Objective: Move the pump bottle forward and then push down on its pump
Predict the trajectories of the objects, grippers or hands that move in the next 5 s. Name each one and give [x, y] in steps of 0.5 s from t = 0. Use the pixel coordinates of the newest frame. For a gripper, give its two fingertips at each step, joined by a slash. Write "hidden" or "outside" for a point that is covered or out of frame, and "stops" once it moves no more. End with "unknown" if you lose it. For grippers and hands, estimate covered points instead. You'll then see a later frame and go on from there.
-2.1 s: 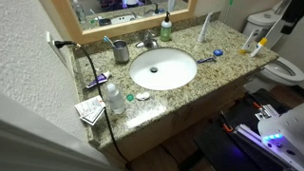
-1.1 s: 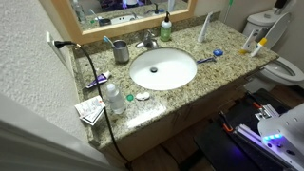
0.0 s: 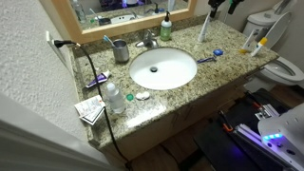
gripper: [229, 13]/[213, 17] [204, 5]/[188, 5] [195, 8]/[180, 8] [179, 12]/[165, 11] [178, 15]/[165, 15] [174, 15]/[162, 14] [175, 15]/[162, 14] [175, 15]/[162, 15] [171, 15]/[164, 15] [169, 14]/[167, 14] [171, 13]/[169, 13]

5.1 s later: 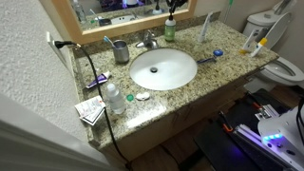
gripper: [173, 11]/[170, 11] [173, 15]/[171, 15] [173, 16]/[171, 15] [174, 18]/[172, 18] [177, 19]/[171, 18] [182, 16]/[169, 14] [183, 18]/[169, 15] [182, 20]/[168, 18] [178, 22]/[169, 21] [174, 22]/[172, 22] [174, 22]/[172, 22]

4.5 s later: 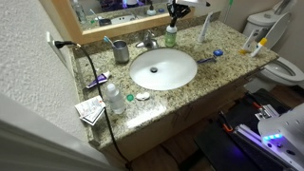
gripper: [174, 22]/[172, 22] [174, 22]/[172, 22] [175, 29]/[174, 29] [178, 36]/[174, 36] [184, 20]/[171, 19] [185, 7]/[170, 4] [180, 14]/[165, 9] [183, 19]/[169, 14] [182, 20]/[169, 16] [180, 22]/[169, 18] [176, 21]/[172, 20]

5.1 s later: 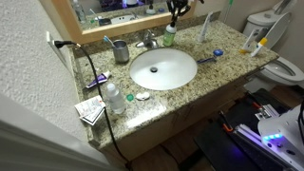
gripper: [176, 21]/[173, 20] [178, 21]/[172, 19] [180, 18]/[167, 14] [178, 18]/[167, 14] [174, 19]/[170, 17] [173, 18]/[171, 18] [173, 19]/[170, 18] stops

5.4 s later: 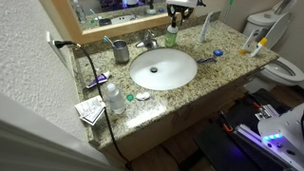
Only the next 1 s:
gripper: [181, 24]/[173, 23] [186, 19]/[171, 15] [186, 17]/[172, 13]

